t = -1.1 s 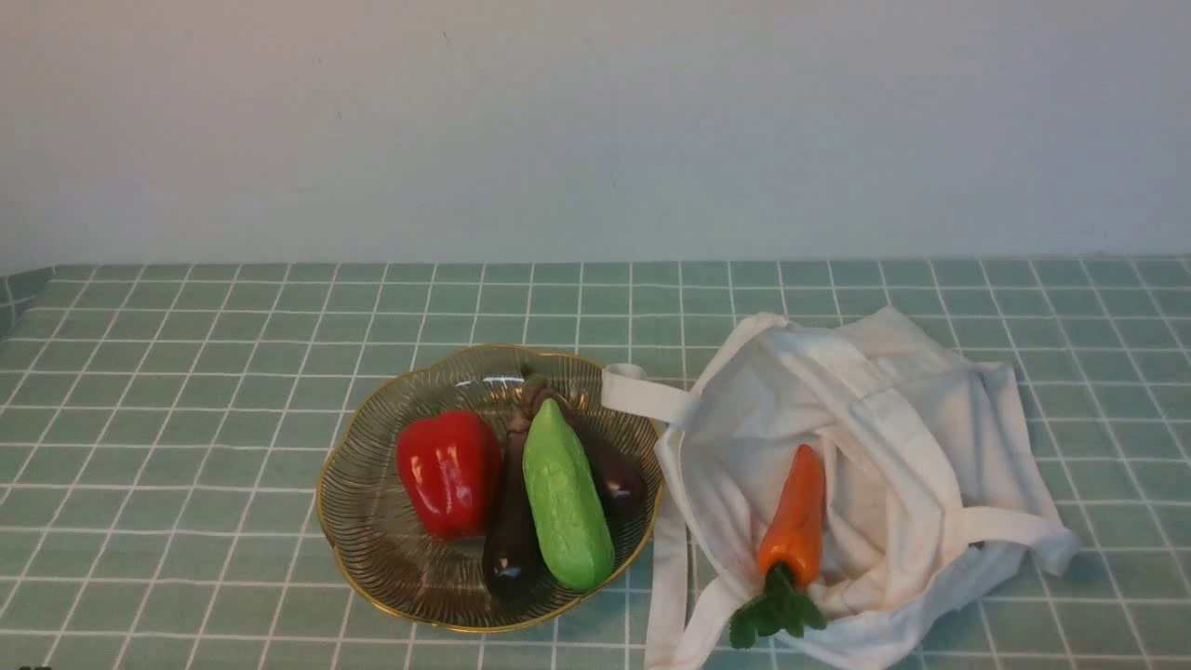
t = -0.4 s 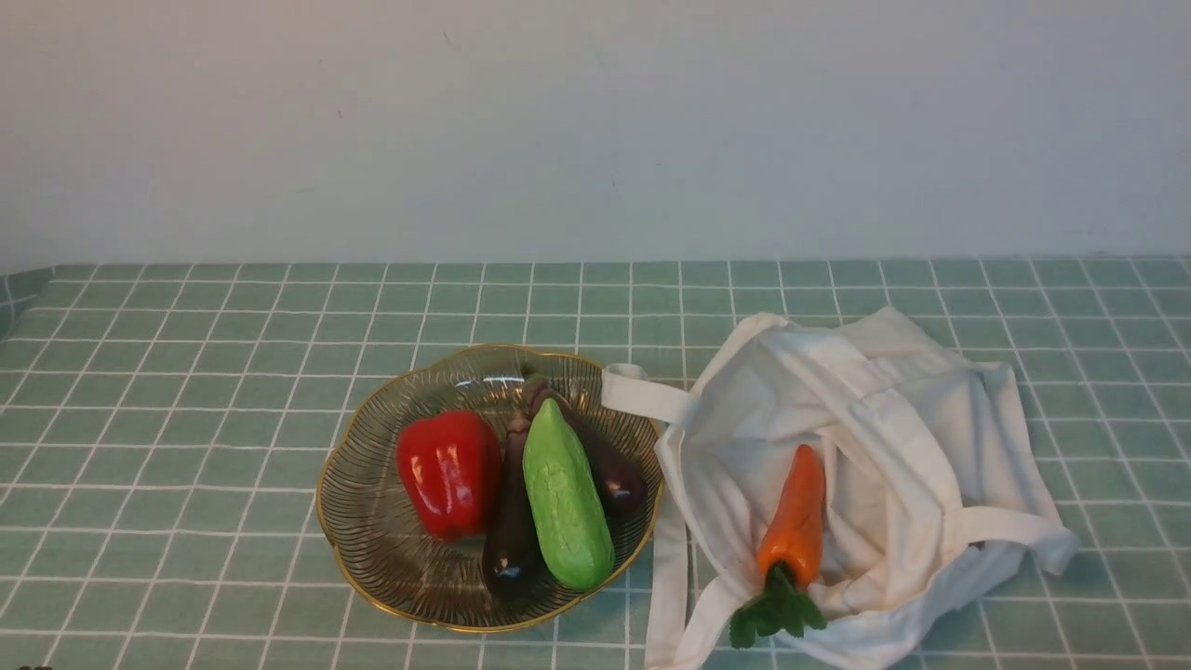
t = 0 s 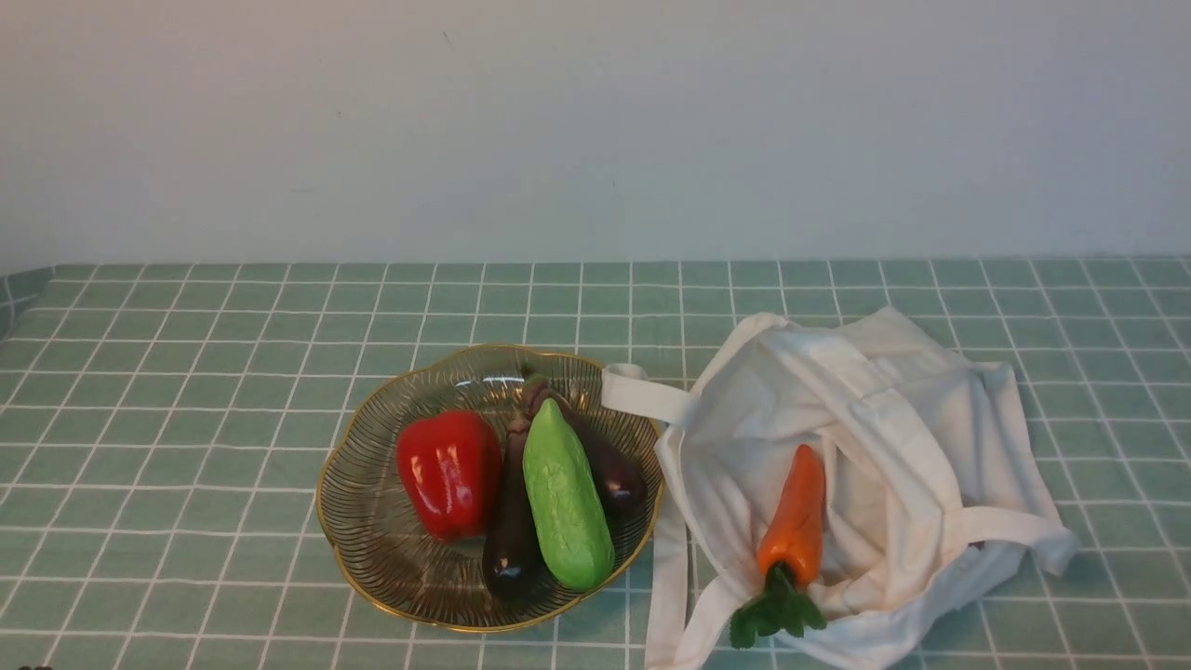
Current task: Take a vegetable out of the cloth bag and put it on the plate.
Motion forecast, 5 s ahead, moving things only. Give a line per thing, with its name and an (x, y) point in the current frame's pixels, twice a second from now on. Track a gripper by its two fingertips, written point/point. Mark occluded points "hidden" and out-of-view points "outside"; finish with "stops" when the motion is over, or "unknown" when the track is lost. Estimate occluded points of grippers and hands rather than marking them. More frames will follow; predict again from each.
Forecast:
orange carrot with green leaves: (789, 551) (789, 551) (789, 551) (789, 551) (789, 551) (789, 551) (790, 551) (800, 549) (775, 481) (641, 464) (492, 477)
robot's right gripper: outside outside outside outside (1140, 521)/(1141, 521) (821, 500)/(842, 502) (775, 526)/(849, 537) (772, 550)/(830, 558) (788, 477)/(844, 485) (537, 448)/(586, 445) (451, 464)/(523, 457)

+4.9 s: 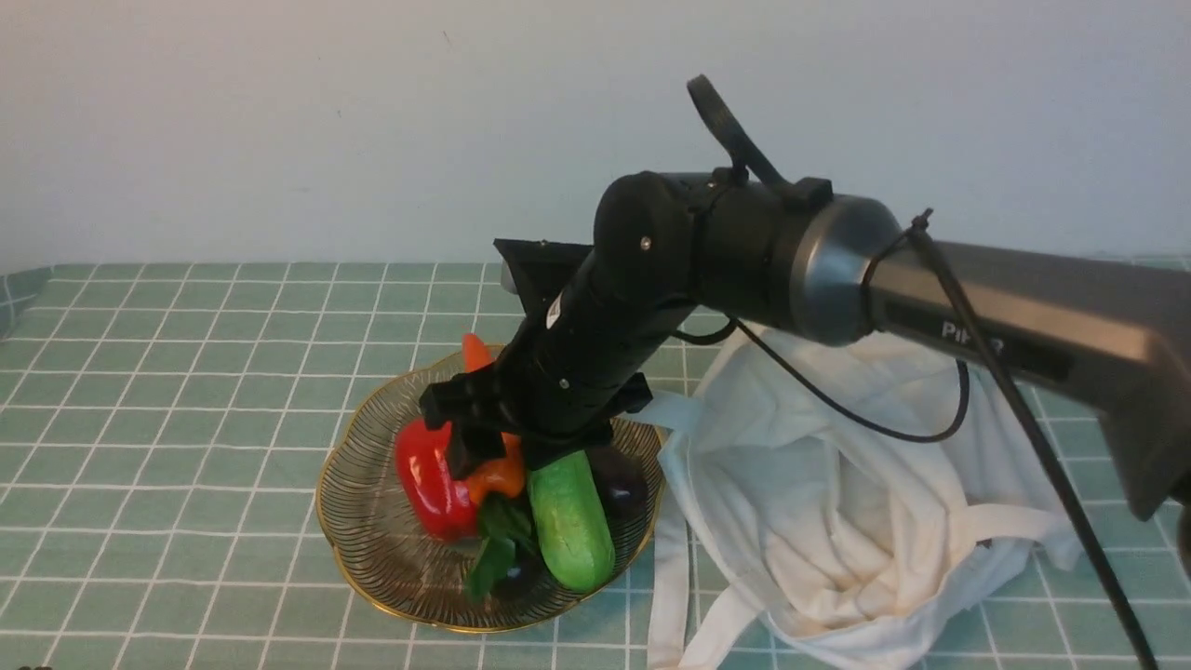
orange carrot with green leaves: (495, 473) (471, 504) stops
red bell pepper: (443, 475) (411, 469) stops
robot's right gripper: (457, 465)/(519, 458) (448, 323)/(533, 320) outside outside outside outside outside outside outside outside outside

